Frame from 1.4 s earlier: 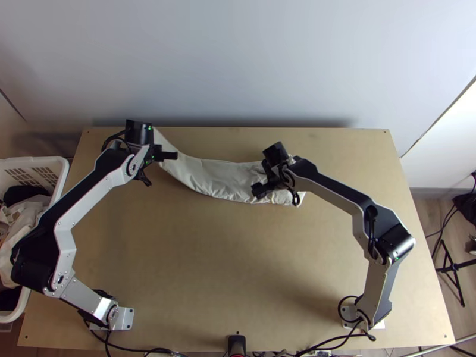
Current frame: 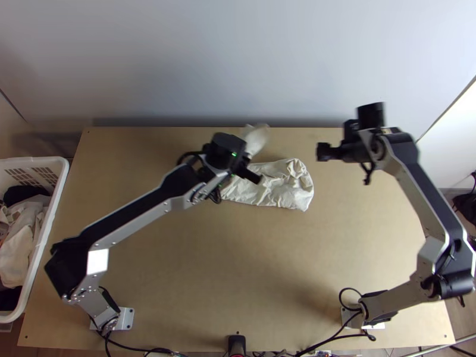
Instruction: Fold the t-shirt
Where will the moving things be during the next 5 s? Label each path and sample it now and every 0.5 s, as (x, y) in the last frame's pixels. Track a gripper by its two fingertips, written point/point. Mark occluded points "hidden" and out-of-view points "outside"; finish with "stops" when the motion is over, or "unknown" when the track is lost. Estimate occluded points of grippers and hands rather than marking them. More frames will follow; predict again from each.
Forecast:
cream t-shirt: (265, 175) (269, 181) (268, 184) (268, 184) (268, 184) (268, 184) (268, 184) (268, 184) (268, 184) (268, 184) (280, 180)
robot's left gripper: (249, 154)/(250, 154) (273, 170)/(273, 171) (292, 187)/(296, 190) (260, 163)/(281, 179) (203, 139)/(229, 153) (171, 139)/(199, 150) (159, 144)/(187, 155) (152, 148)/(180, 158) (151, 149)/(179, 159) (140, 155)/(169, 164) (135, 157)/(164, 166)
robot's right gripper: (315, 153)/(342, 154) (333, 158)/(360, 162) (338, 168)/(365, 172) (322, 178)/(349, 179) (271, 180)/(294, 174) (286, 200)/(309, 195) (277, 187)/(299, 180) (265, 194)/(286, 187) (282, 194)/(304, 187) (261, 194)/(281, 182) (275, 196)/(295, 184)

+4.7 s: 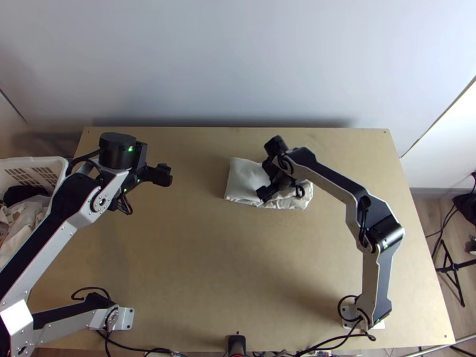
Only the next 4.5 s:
cream t-shirt: (269, 184) (292, 176) (341, 165) (374, 163) (380, 164) stops
robot's left gripper: (137, 157)/(166, 166) (135, 156)/(164, 165) (131, 156)/(160, 165) (124, 159)/(154, 168) (107, 166)/(139, 174) (88, 186)/(122, 192) (84, 215)/(117, 218) (91, 226)/(122, 227) (95, 231)/(124, 229) (96, 232)/(124, 229)
robot's right gripper: (264, 197)/(283, 184) (287, 191)/(308, 181) (337, 174)/(360, 172) (368, 170)/(392, 172) (373, 148)/(400, 151) (345, 159)/(375, 157) (348, 205)/(380, 204) (352, 222)/(383, 224) (366, 223)/(398, 229) (362, 223)/(394, 227)

